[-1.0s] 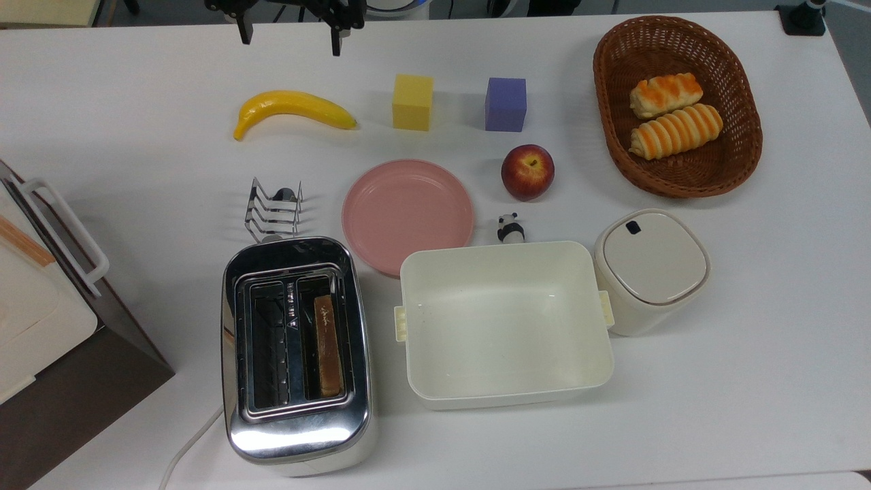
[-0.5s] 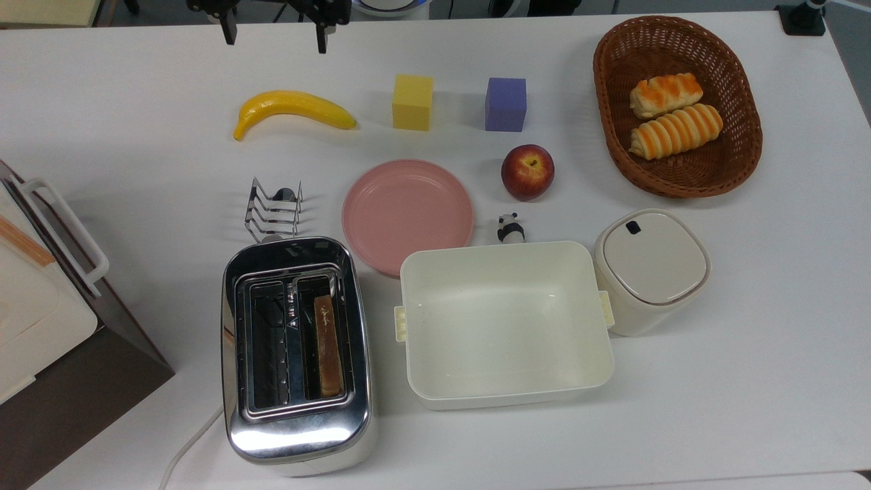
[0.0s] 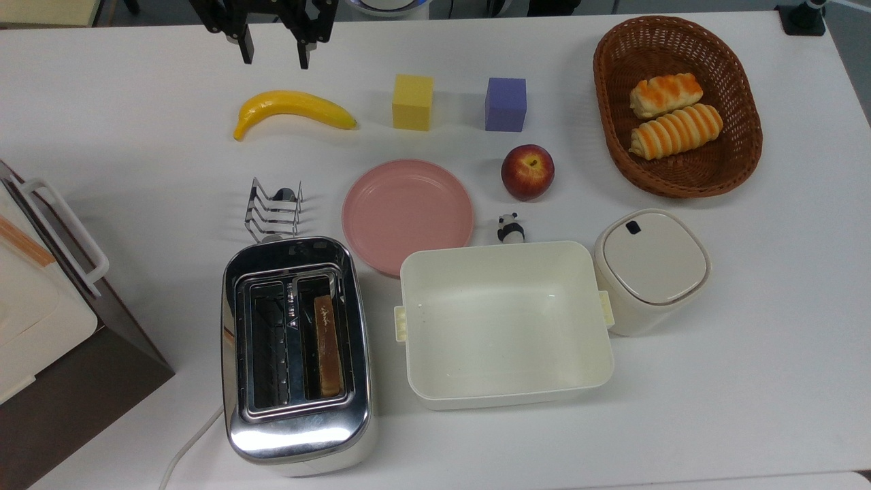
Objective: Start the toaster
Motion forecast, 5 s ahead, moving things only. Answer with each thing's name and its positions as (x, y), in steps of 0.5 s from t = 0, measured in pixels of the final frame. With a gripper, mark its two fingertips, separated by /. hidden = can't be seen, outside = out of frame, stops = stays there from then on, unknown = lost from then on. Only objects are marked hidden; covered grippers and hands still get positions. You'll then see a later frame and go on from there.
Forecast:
gripper: (253, 60)/(304, 64) (277, 65)/(282, 65) (281, 115)/(282, 115) (284, 153)/(285, 153) (268, 179)/(268, 179) (254, 182)/(255, 182) (255, 197)/(256, 197) (262, 214)/(263, 214) (269, 221)/(269, 221) (268, 231)/(269, 231) (267, 234)/(267, 234)

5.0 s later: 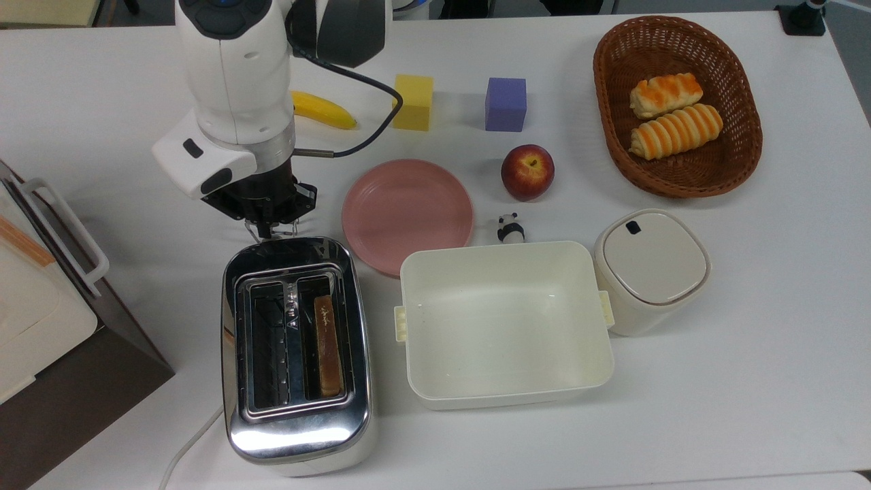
gripper: (267, 233)/(268, 234) (270, 240)/(271, 240) (274, 240)/(274, 240) (278, 245)/(279, 245) (280, 248)/(281, 248) (281, 251)/(281, 251) (281, 252)/(282, 252) (281, 252)/(281, 252) (266, 237)/(267, 237) (248, 121)/(270, 124) (248, 2)/(296, 8)

